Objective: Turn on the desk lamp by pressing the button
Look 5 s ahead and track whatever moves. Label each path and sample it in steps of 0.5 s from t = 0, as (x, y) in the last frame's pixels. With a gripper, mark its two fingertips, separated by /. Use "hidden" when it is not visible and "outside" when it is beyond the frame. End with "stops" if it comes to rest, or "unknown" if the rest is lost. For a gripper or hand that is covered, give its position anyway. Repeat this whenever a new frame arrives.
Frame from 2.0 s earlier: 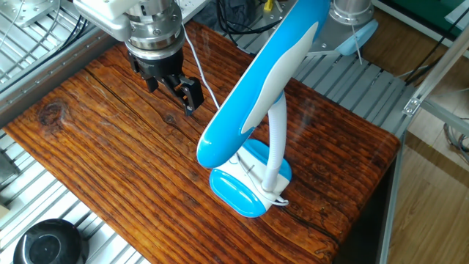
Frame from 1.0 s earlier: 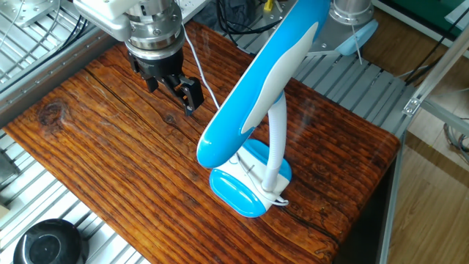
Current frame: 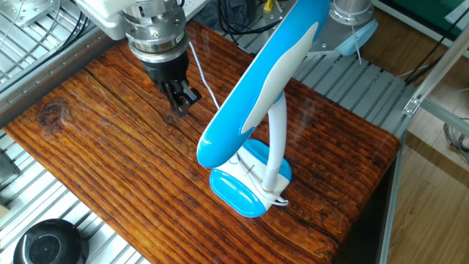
gripper: (179, 110)/(179, 110) (187, 107)/(187, 106) (185, 105)/(185, 105) (191, 113)/(191, 113) (201, 119)/(201, 119) (197, 119)/(197, 120) (197, 127)/(197, 127) (206, 135)/(206, 136) (212, 142)/(212, 142) (214, 145)/(214, 146) (210, 139)/(210, 139)

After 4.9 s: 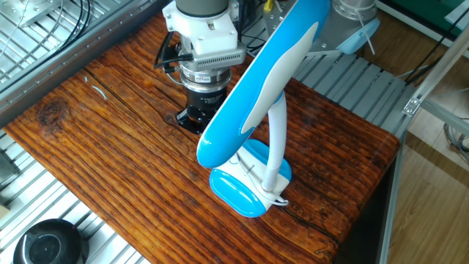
gripper: (210, 140)/(210, 140) (210, 138)/(209, 138) (210, 139)/(209, 139) (213, 141)/(213, 141) (211, 142)/(210, 142) (209, 148)/(209, 149) (210, 152)/(210, 152) (218, 157)/(218, 158) (228, 159)/(227, 159) (233, 158)/(232, 158) (237, 160)/(236, 160)

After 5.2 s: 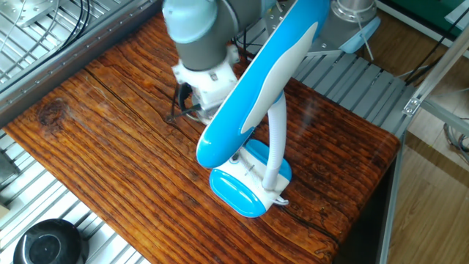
gripper: (236, 157)/(235, 157) (228, 138)/(228, 139) (232, 141)/(231, 142) (235, 149)/(234, 149) (233, 152)/(233, 152) (235, 155)/(235, 155) (237, 156)/(237, 156) (239, 157)/(239, 157) (239, 157)/(238, 157) (236, 161)/(236, 161) (234, 163)/(234, 163)

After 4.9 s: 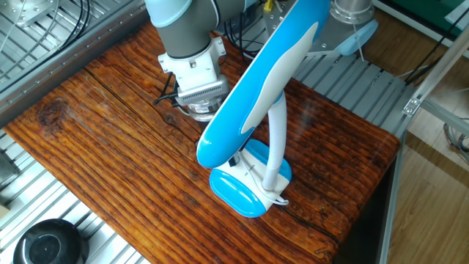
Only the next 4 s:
gripper: (234, 162)/(234, 163) (234, 164)/(234, 164) (237, 163)/(237, 164) (239, 161)/(239, 162) (238, 161)/(238, 161) (237, 161)/(237, 161) (235, 158)/(235, 158) (228, 153)/(228, 153) (203, 151)/(203, 151)

